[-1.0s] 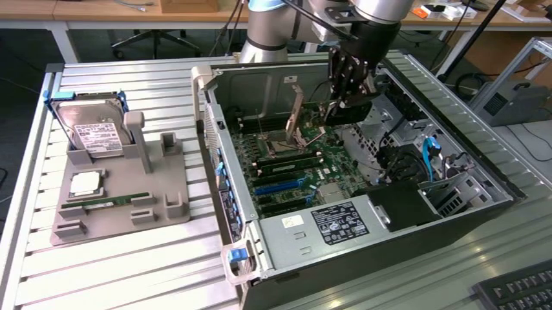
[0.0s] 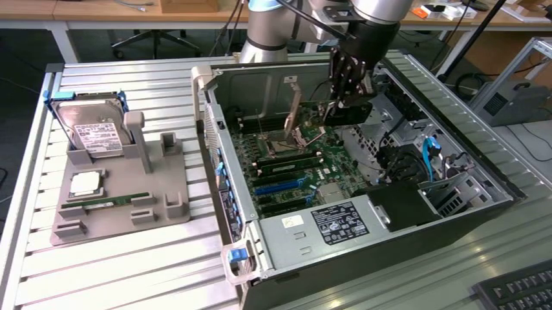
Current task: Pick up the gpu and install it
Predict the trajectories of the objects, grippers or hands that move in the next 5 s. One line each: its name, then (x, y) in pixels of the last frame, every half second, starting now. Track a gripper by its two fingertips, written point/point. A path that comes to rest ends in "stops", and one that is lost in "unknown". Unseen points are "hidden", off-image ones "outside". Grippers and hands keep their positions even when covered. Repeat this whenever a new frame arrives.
graphics card with metal bracket: (329, 115) (329, 115) (329, 116) (329, 117) (330, 119) (330, 120) (330, 121) (330, 122) stops
gripper: (333, 106)/(336, 113) (332, 107)/(336, 113) (332, 108)/(336, 115) (333, 110)/(336, 116) (333, 111)/(336, 118) (333, 112)/(337, 119) (333, 113)/(337, 120) (333, 114)/(337, 121) (334, 115)/(337, 122) stops

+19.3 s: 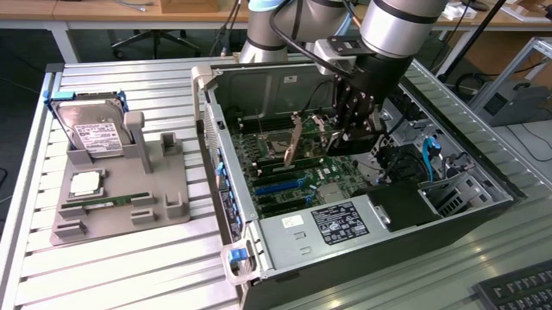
graphics card with metal bracket: (334, 145) (333, 145) (331, 146) (330, 147) (329, 148) (328, 148) (327, 149) stops

